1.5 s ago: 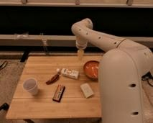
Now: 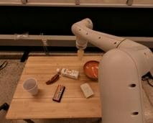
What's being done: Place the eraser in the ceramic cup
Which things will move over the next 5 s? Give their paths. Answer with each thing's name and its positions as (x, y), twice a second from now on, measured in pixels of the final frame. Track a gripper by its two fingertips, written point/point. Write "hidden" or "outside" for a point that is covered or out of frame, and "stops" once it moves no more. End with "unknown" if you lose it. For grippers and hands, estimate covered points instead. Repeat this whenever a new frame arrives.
robot's right gripper: (79, 60)/(81, 47) (79, 60)/(81, 47) (79, 60)/(81, 47) (74, 64)/(72, 50) (67, 77)/(59, 64) (66, 85)/(56, 73) (63, 90)/(52, 80) (65, 94)/(53, 85) (64, 94)/(53, 85) (62, 94)/(54, 88) (58, 90)/(57, 89)

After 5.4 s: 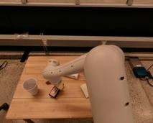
black eraser with orange label: (56, 90) (55, 81) (52, 77) (44, 73) (41, 69) (38, 69) (35, 73) (33, 74) (32, 74) (31, 75) hidden
robot's right gripper: (57, 87)/(56, 87) (56, 78)/(55, 78) (53, 73)/(52, 72) (45, 69)/(44, 69) (40, 67)/(39, 67) (38, 69)/(36, 68) (34, 73)/(33, 73) (31, 74)/(30, 73) (33, 74)/(27, 72) (38, 77)/(21, 72) (39, 79)/(21, 74)

